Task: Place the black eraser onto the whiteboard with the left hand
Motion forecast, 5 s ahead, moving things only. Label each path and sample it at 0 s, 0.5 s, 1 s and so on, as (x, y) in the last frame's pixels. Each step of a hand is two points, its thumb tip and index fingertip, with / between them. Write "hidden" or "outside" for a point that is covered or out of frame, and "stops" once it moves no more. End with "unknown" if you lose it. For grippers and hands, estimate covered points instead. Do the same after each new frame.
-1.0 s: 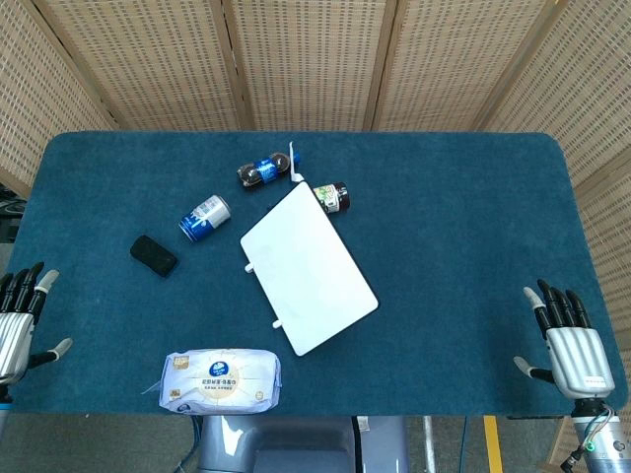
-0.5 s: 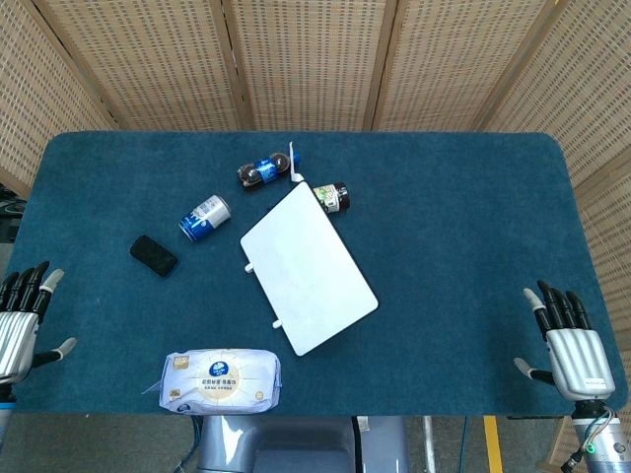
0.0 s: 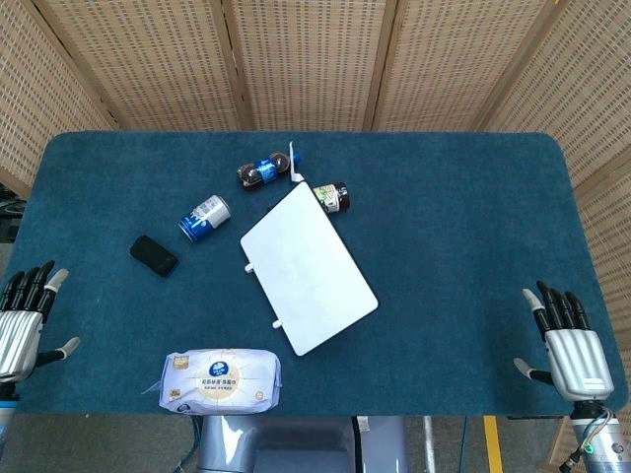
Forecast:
left robot hand: (78, 339)/(66, 271) (83, 334)/(80, 300) (85, 313)/(88, 275) (92, 293)/(102, 247) (107, 281)/(121, 239) (122, 271)/(139, 231) (134, 269)/(154, 232) (141, 272)/(163, 236) (144, 270)/(163, 238) (147, 268)/(164, 238) (154, 264)/(169, 235)
right robot hand: (516, 360)/(525, 290) (516, 357)/(527, 288) (515, 355)/(526, 286) (515, 352)/(526, 285) (517, 349)/(530, 282) (518, 346)/(531, 279) (520, 343)/(534, 276) (520, 342)/(534, 276) (518, 342)/(531, 276) stops

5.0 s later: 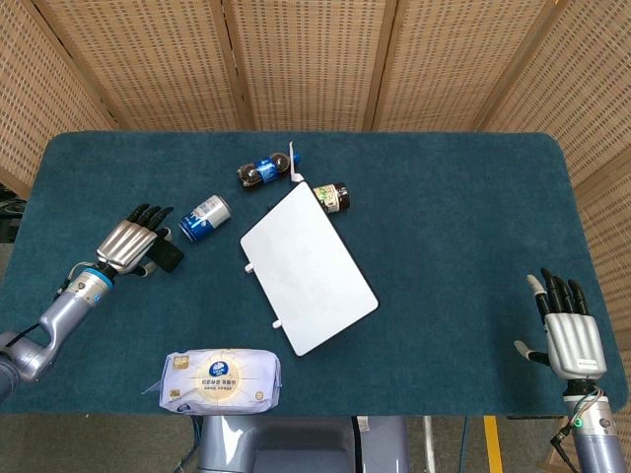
black eraser: (160, 250) (170, 243) (219, 234) (275, 239) (296, 244) (304, 248) stops
left robot hand: (154, 264)/(169, 235) (165, 258)/(177, 226) (212, 246)/(223, 213) (265, 252)/(279, 221) (286, 256)/(301, 227) (294, 259)/(310, 231) (295, 261)/(312, 233) (295, 263)/(312, 235) (293, 265)/(314, 233) (284, 268)/(309, 225) (246, 265)/(265, 209)
right robot hand: (516, 342)/(528, 276) (515, 343)/(528, 276) (519, 341)/(536, 273) (527, 337)/(549, 270) (530, 335)/(554, 268) stops

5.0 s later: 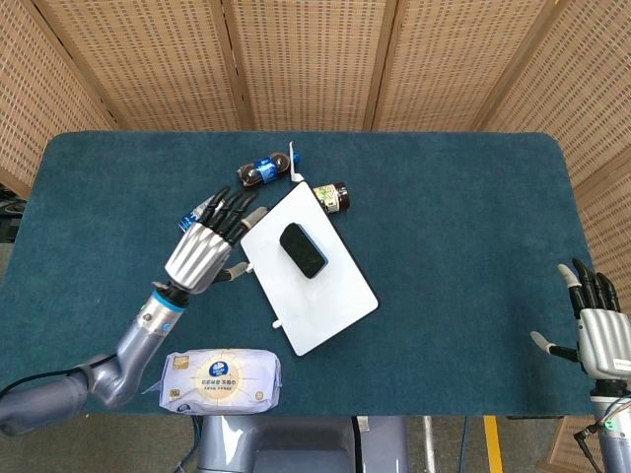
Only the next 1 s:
left robot hand: (246, 265)/(265, 209) (153, 299)/(151, 237) (104, 329)/(91, 265)
right robot hand: (532, 333)/(559, 266) (524, 340)/(544, 272) (517, 345)/(534, 277)

